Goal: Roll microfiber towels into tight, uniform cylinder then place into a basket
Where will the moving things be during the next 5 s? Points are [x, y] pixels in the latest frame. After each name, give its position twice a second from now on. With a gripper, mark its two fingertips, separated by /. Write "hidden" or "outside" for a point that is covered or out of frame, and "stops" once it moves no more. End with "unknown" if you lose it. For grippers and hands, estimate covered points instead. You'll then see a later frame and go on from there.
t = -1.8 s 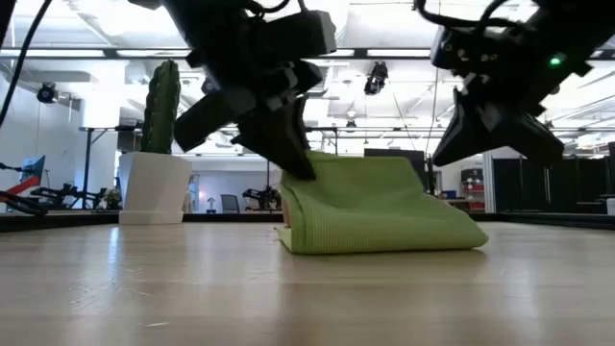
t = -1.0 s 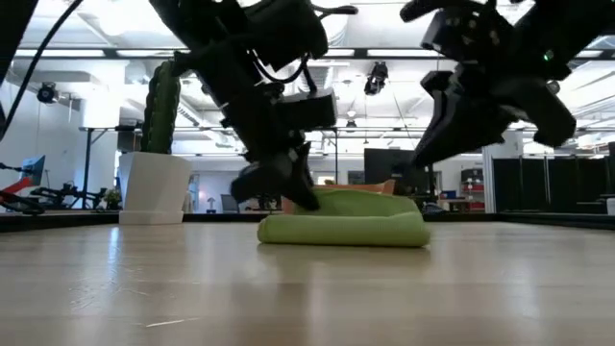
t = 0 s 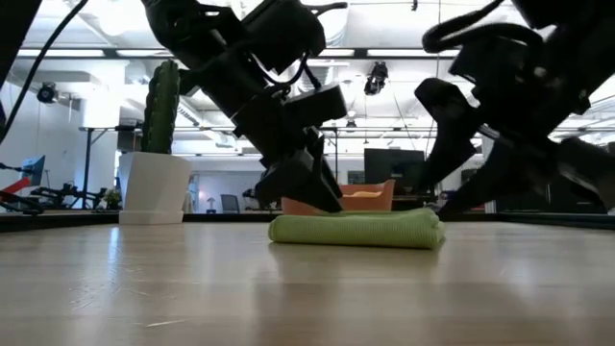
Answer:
green microfiber towel: [357, 229] [357, 229] [357, 229] [357, 229] [357, 228] [356, 226] [362, 217] [371, 224] [371, 221] [370, 224] [375, 217]
robot's left gripper: [339, 191]/[339, 204] [310, 190]/[303, 203] [308, 193]/[288, 211] [313, 223]/[296, 244] [308, 228]/[301, 239] [288, 246]/[287, 246] [292, 204]/[292, 204] [303, 239]/[303, 239] [305, 213]/[303, 213] [324, 161]/[297, 159] [363, 174]/[355, 202]
robot's right gripper: [439, 213]/[417, 194] [444, 225]/[429, 212] [441, 218]/[411, 191] [418, 252]/[393, 225] [407, 249]/[405, 246] [417, 237]/[416, 236] [443, 216]/[443, 216] [448, 226]/[448, 226] [442, 237]/[442, 238] [437, 229]/[437, 230] [415, 195]/[415, 196]

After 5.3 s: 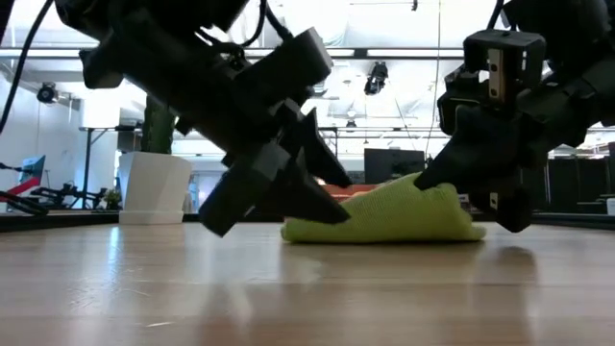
green microfiber towel: [387, 213] [391, 211] [392, 211] [398, 210] [410, 204] [408, 217] [424, 196] [434, 182] [426, 196] [423, 201] [416, 201]
robot's left gripper: [348, 179]/[348, 210] [355, 194]/[353, 225] [355, 200]/[354, 219] [361, 216]/[361, 217] [366, 188]/[366, 188] [369, 220]/[369, 220] [371, 190]/[371, 189] [360, 156]/[360, 156] [357, 187]/[357, 186] [363, 177]/[363, 177] [357, 160]/[357, 160]
robot's right gripper: [416, 193]/[416, 193] [420, 190]/[420, 190] [425, 190]/[425, 190] [433, 188]/[433, 189] [468, 165]/[467, 166] [507, 201]/[494, 203] [590, 170]/[517, 174] [527, 115]/[476, 97] [499, 114]/[467, 71] [464, 181]/[440, 138] [472, 183]/[453, 150]

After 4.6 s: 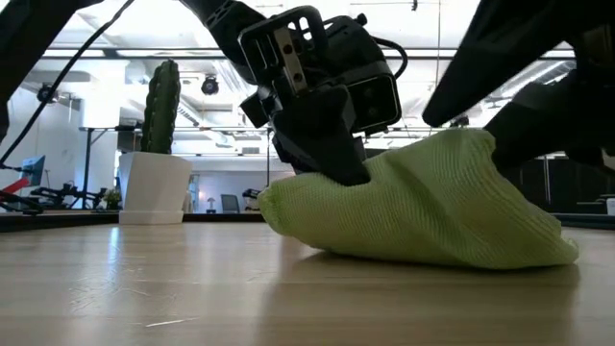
green microfiber towel: [422, 202] [414, 201] [410, 202] [427, 216] [483, 233] [498, 232] [502, 232] [507, 227] [513, 216] [514, 212] [494, 217]
robot's left gripper: [363, 177]/[363, 177] [361, 155]/[361, 155] [359, 157]/[359, 156] [373, 194]/[373, 193] [374, 214]/[367, 209] [378, 155]/[368, 156] [377, 193]/[360, 206] [428, 208]/[381, 250] [456, 204]/[421, 248] [461, 229]/[442, 259] [449, 245]/[448, 246]
robot's right gripper: [452, 173]/[429, 130] [477, 187]/[459, 155] [458, 177]/[455, 173] [531, 212]/[530, 211] [579, 263]/[579, 263] [578, 266]/[577, 266] [586, 261]/[586, 260] [566, 240]/[566, 240] [542, 198]/[541, 198] [528, 180]/[528, 180] [530, 178]/[529, 177]

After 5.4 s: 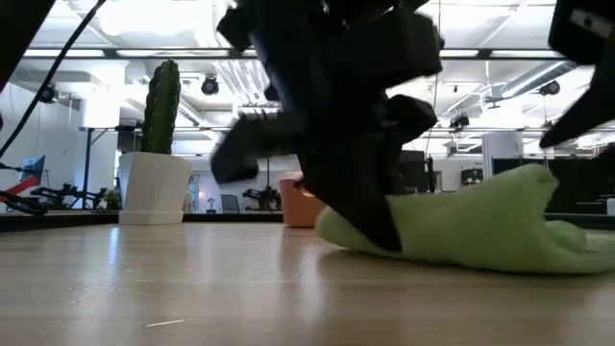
green microfiber towel: [468, 225] [480, 187] [504, 199] [509, 204] [495, 200] [473, 235] [473, 231] [485, 232] [506, 235] [509, 235] [515, 235]
robot's left gripper: [401, 239]/[401, 239] [409, 174]/[409, 174] [440, 194]/[439, 193] [448, 182]/[448, 181] [438, 175]/[438, 174] [400, 202]/[400, 201] [400, 205]/[399, 203] [383, 163]/[360, 151] [392, 201]/[375, 201] [424, 173]/[405, 193] [475, 152]/[462, 182]
robot's right gripper: [580, 176]/[550, 153] [587, 137]/[549, 96] [575, 147]/[538, 105] [587, 197]/[561, 158] [521, 162]/[493, 119] [513, 242]/[468, 201] [478, 229]/[462, 215] [493, 216]/[492, 216] [562, 263]/[562, 263] [566, 259]/[566, 258] [567, 257]/[566, 257]

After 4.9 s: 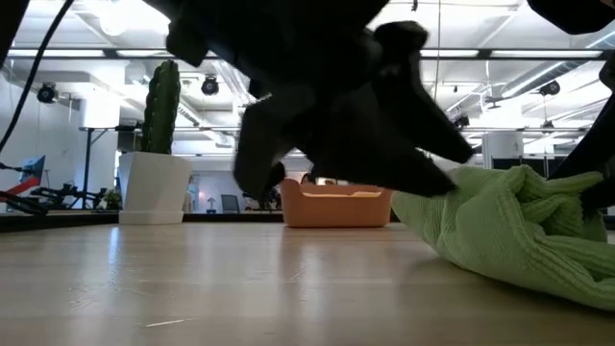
green microfiber towel: [511, 235] [522, 237] [521, 240] [523, 244] [509, 236] [407, 219] [403, 211] [388, 202] [346, 196] [344, 203] [343, 209]
robot's left gripper: [465, 144]/[452, 172] [424, 156]/[405, 192] [478, 127]/[447, 174] [498, 177]/[455, 234] [428, 240]/[426, 242] [351, 217]/[351, 217] [346, 223]/[346, 224] [347, 211]/[347, 211] [300, 184]/[300, 184] [246, 205]/[246, 205] [292, 215]/[292, 215]
robot's right gripper: [566, 257]/[566, 257] [580, 257]/[580, 257] [584, 258]/[583, 257] [576, 246]/[575, 245] [564, 236]/[564, 235] [561, 153]/[543, 138] [545, 154]/[538, 146] [527, 156]/[521, 167] [460, 166]/[457, 173] [381, 121]/[374, 138] [375, 163]/[365, 171]

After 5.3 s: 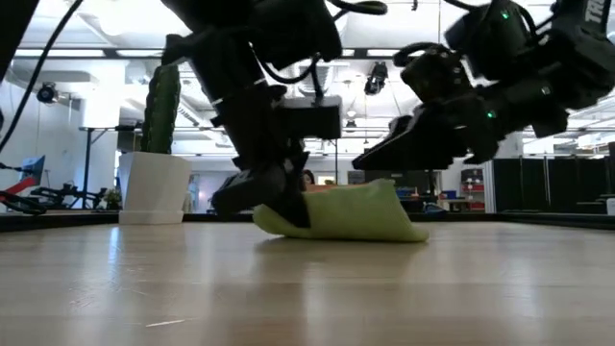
green microfiber towel: [342, 213] [358, 215] [367, 217] [368, 218] [369, 221] [381, 222] [402, 221] [418, 219] [418, 216] [428, 211] [428, 211]
robot's left gripper: [307, 216]/[307, 216] [327, 218]/[327, 218] [334, 213]/[334, 213] [337, 214]/[337, 216] [335, 219]/[334, 220] [335, 215]/[335, 215] [336, 212]/[333, 211] [354, 139]/[345, 134] [359, 168]/[346, 174] [352, 177]/[348, 188] [378, 145]/[377, 155]
robot's right gripper: [360, 168]/[353, 168] [358, 202]/[353, 197] [366, 206]/[365, 203] [375, 220]/[375, 220] [382, 244]/[382, 244] [429, 232]/[429, 232] [459, 257]/[459, 257] [476, 270]/[476, 270] [457, 228]/[457, 228] [464, 217]/[463, 218] [461, 214]/[461, 215]

